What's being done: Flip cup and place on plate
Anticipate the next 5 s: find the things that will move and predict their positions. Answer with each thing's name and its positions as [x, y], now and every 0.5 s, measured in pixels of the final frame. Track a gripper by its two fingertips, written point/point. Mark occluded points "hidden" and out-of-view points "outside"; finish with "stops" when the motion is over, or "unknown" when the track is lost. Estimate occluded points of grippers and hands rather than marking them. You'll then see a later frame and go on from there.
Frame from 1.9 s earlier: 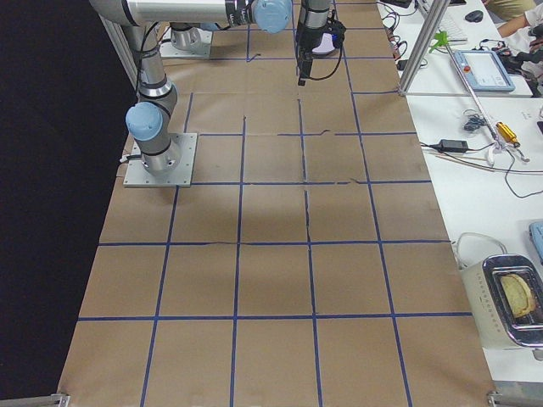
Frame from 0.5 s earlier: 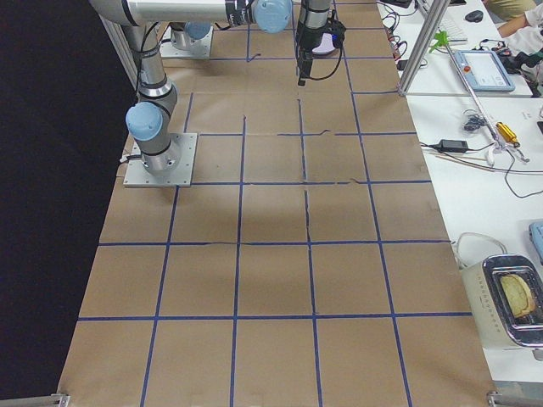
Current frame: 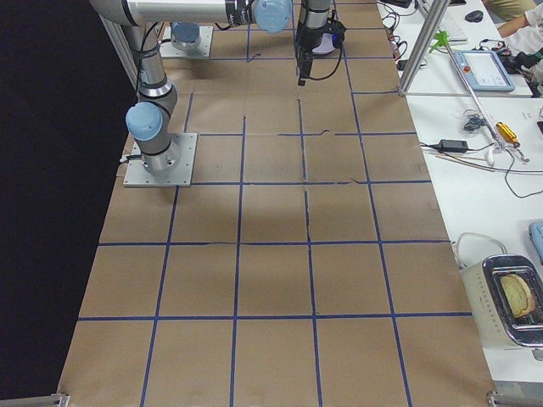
robot's left gripper: outside [308, 16]/[308, 16] [303, 27]/[303, 27] [301, 30]/[301, 30] [301, 28]/[299, 33] [300, 12]/[297, 22] outside outside stops

